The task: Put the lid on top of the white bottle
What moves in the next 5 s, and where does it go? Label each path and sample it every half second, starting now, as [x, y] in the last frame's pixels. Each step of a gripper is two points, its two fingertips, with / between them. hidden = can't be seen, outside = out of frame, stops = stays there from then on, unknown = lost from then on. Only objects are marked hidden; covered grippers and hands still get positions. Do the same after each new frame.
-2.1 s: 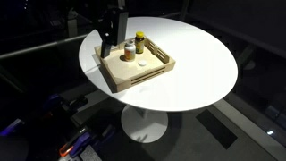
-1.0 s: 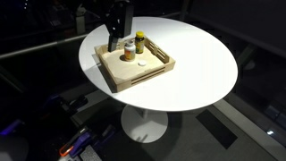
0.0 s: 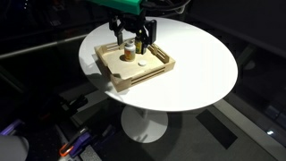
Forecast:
gripper: [142, 54]/[121, 45] [142, 56]/[121, 47] [144, 60]/[125, 52] [151, 65]/[133, 58] [152, 64]/[135, 58] [152, 65]/[136, 60] [153, 66]/[137, 61] [153, 66]/[139, 62] [153, 65]/[138, 62] [151, 66]/[138, 63] [149, 66]/[141, 64]

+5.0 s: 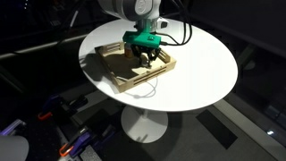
white bottle lid: [144, 64] [146, 55] [145, 45] [137, 38] [132, 37] [131, 38] [130, 39] [130, 39] [130, 40] [133, 42] [137, 46]
gripper: [149, 66]/[141, 64] [153, 58]/[145, 56] [149, 47]/[141, 46] [141, 40]/[133, 38] [138, 39]/[129, 38] [136, 41]/[127, 40] stops

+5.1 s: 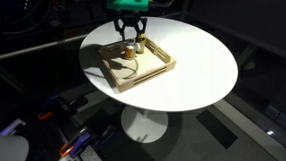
white bottle lid: [138, 47] [152, 56] stops
gripper: [137, 42]/[125, 41] [140, 42]/[123, 40] [147, 43]/[129, 40] [156, 45]/[137, 41] [161, 50]/[144, 44] [161, 51]/[147, 45] [160, 52]/[148, 45] [161, 53]/[148, 46] [160, 56]/[148, 49] [159, 59]/[148, 52] [159, 59]/[149, 53]

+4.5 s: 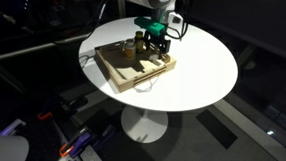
white bottle lid: [153, 56] [153, 56] [153, 56] [154, 55] [155, 50] [153, 39] [146, 30] [141, 28] [140, 29] [136, 31] [133, 35]
gripper: [159, 59]/[148, 52] [158, 59]/[149, 53] [157, 59]/[149, 54] [157, 59]/[151, 55] [159, 52]/[153, 49] [158, 41]/[151, 38] [151, 33]/[143, 31] [145, 30]/[137, 28] [145, 31]/[137, 29] [140, 33]/[132, 31] [138, 38]/[130, 36]

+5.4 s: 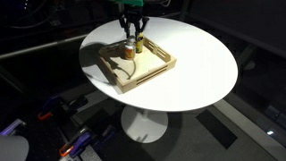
gripper: [136, 41]/[129, 38] [135, 41]/[127, 39] [134, 41]/[127, 39] [134, 42]/[126, 40] [134, 42]/[126, 40] [135, 41]/[128, 39] [135, 42]/[128, 40] [140, 39]/[124, 35] [142, 35]/[125, 31] [146, 38]/[130, 34] [148, 43]/[132, 38]

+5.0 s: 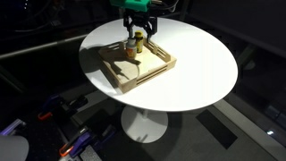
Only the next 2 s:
gripper: [148, 43]/[132, 38] [147, 45]/[132, 40] [147, 45]/[132, 40] [148, 40]/[132, 35] [146, 36]/[130, 30]

